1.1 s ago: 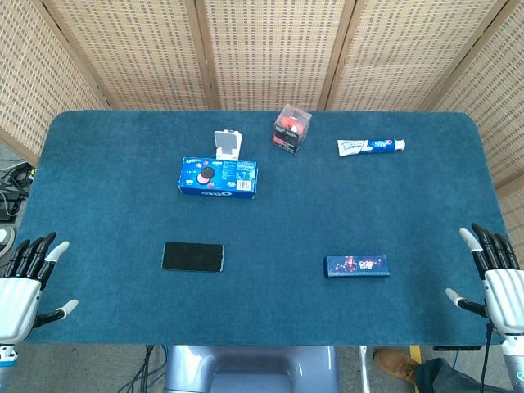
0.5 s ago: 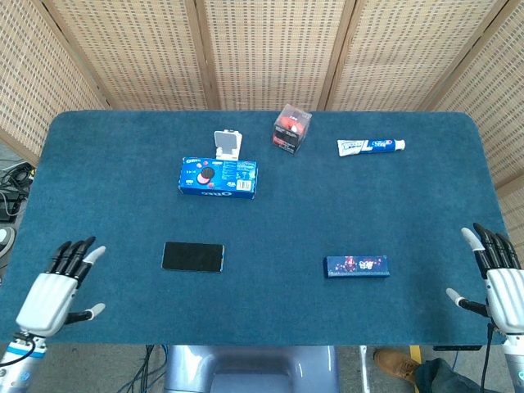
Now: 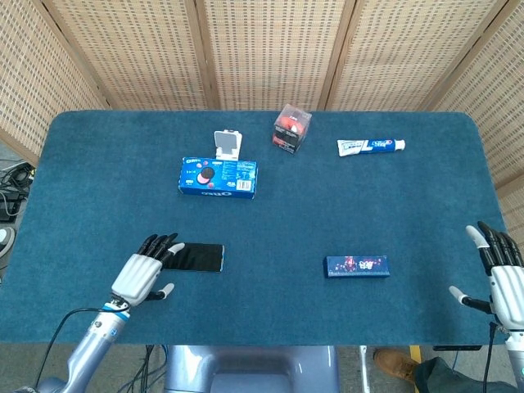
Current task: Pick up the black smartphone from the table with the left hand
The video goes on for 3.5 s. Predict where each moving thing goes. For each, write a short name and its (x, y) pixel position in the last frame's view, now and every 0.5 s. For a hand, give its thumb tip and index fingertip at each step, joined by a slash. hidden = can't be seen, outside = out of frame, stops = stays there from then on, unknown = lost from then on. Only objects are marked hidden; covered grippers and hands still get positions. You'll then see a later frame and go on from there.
black smartphone: (193, 257) (193, 257) (194, 256) (194, 255) (194, 255) (192, 250) (188, 242) (187, 238)
left robot hand: (173, 285)/(183, 245) (184, 276)/(194, 239) (191, 273)/(200, 238) (194, 273)/(203, 239) (195, 271)/(204, 239) (191, 264)/(201, 238) (184, 250)/(198, 235) (186, 243)/(199, 232)

